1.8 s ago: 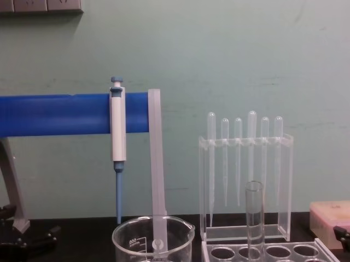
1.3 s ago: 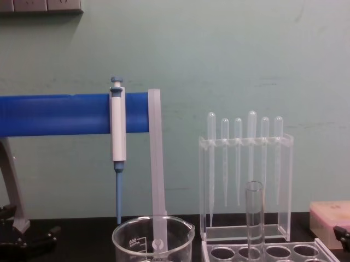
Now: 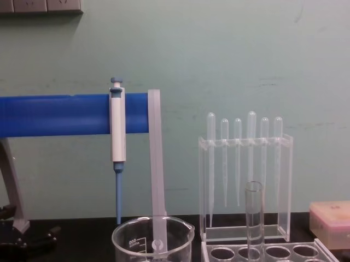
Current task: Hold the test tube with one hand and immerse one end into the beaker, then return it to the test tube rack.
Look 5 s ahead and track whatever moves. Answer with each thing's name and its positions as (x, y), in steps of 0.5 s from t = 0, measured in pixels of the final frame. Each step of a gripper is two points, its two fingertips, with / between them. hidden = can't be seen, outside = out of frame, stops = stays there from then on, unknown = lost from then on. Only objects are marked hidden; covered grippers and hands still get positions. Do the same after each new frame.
glass test tube with liquid: (255, 249) (255, 249) (255, 249) (256, 249) (257, 234) (260, 197) (262, 169) (239, 143) (185, 139) (160, 177) (156, 202)
robot's right gripper: (349, 261)/outside outside/(302, 220) (221, 233)/(262, 197) (230, 213)/(253, 195) (244, 194)/(255, 186) (249, 140)/(260, 136) (251, 116)/(262, 113) (236, 95)/(247, 92) (173, 81)/(184, 79) (145, 121)/(156, 118) (143, 169)/(154, 165)

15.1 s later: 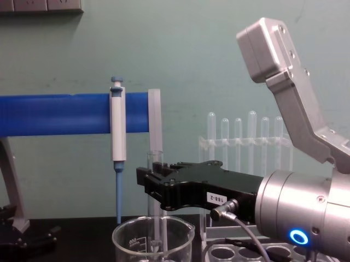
glass test tube with liquid: (155, 223) (155, 223) (155, 223) (155, 223) (155, 223) (155, 223) (155, 223) (155, 223) (156, 194) (159, 109) (234, 114)
robot's right gripper: (143, 176)/(154, 171) (143, 176)/(154, 171) (143, 176)/(154, 171) (143, 176)/(154, 171) (143, 176)/(154, 171) (143, 176)/(154, 171) (143, 176)/(154, 171) (143, 176)/(154, 171) (143, 139)/(154, 135) (149, 53)/(161, 51) (225, 60)/(236, 57)

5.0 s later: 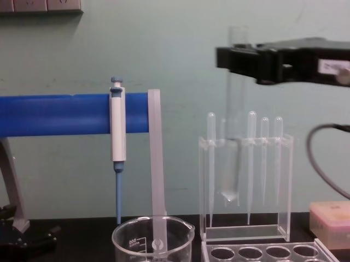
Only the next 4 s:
glass test tube with liquid: (234, 114) (262, 165) (266, 184) (261, 200) (260, 218) (263, 235) (264, 244) (262, 249) (262, 249)
robot's right gripper: (225, 60)/(236, 57) (252, 115)/(263, 111) (255, 135)/(266, 131) (250, 148)/(261, 144) (248, 170)/(259, 166) (247, 184)/(259, 180) (229, 185)/(262, 170) (237, 125)/(288, 107) (319, 147)/outside

